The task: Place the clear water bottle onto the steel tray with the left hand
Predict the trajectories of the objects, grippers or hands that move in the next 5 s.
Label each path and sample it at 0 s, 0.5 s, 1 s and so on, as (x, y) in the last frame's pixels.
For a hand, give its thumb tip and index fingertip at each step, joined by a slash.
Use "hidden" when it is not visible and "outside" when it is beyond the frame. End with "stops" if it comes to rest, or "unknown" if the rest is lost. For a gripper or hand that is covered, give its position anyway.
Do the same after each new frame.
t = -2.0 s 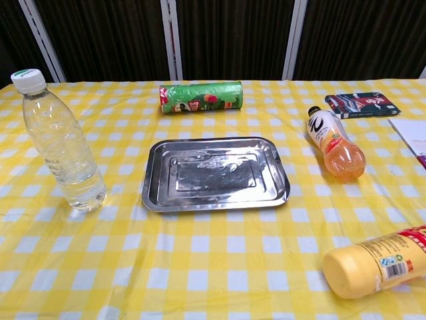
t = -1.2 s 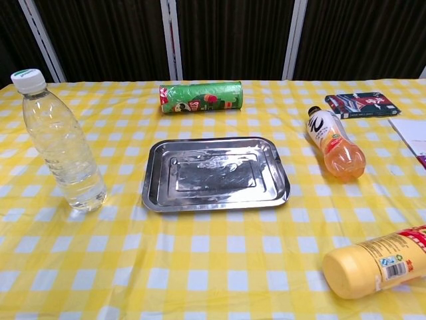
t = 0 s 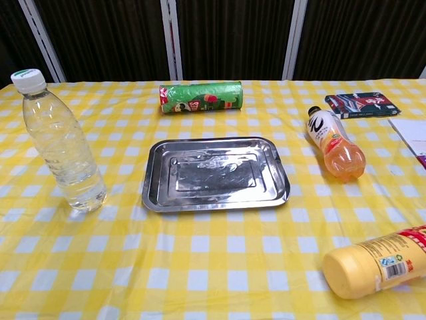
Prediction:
clear water bottle: (62, 145) (62, 145) (62, 145) (65, 146) (70, 134) (53, 108) (28, 48) (24, 11) (11, 48) (27, 51) (26, 15)
left robot hand: outside (14, 173)/(21, 117) (59, 179)/(65, 127) (84, 181)/(91, 142) (93, 165)/(100, 139) (81, 142)/(87, 117) (48, 73)/(58, 48) outside (28, 67)/(38, 44) (47, 86)/(55, 63) outside

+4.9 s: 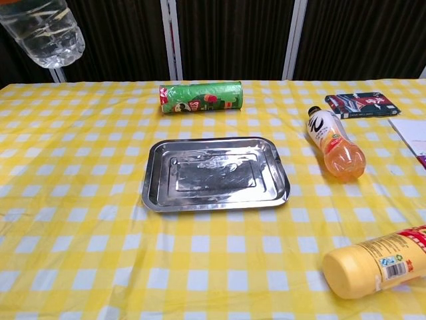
clear water bottle: (27, 3) (22, 66) (59, 70) (122, 67) (53, 45) hidden (104, 57) (69, 35) hidden (149, 72) (191, 97)
left robot hand: outside (41, 104)/(49, 82) (84, 99)/(90, 78) (147, 98)/(150, 75) (85, 79)/(91, 54) outside (129, 88)/(134, 65) (97, 67)/(102, 43) outside (172, 106)/(175, 82) (209, 129)/(210, 105)

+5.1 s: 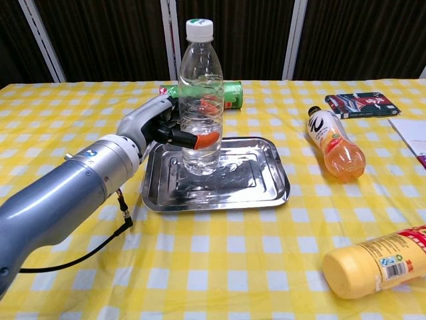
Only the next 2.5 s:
clear water bottle: (201, 103) (212, 116) (210, 123) (207, 127) stops
left robot hand: (218, 135)/(218, 111) (228, 145)/(226, 121) (226, 152)/(224, 127) (225, 169)/(219, 127) (208, 172)/(202, 111) (19, 137)/(27, 66)

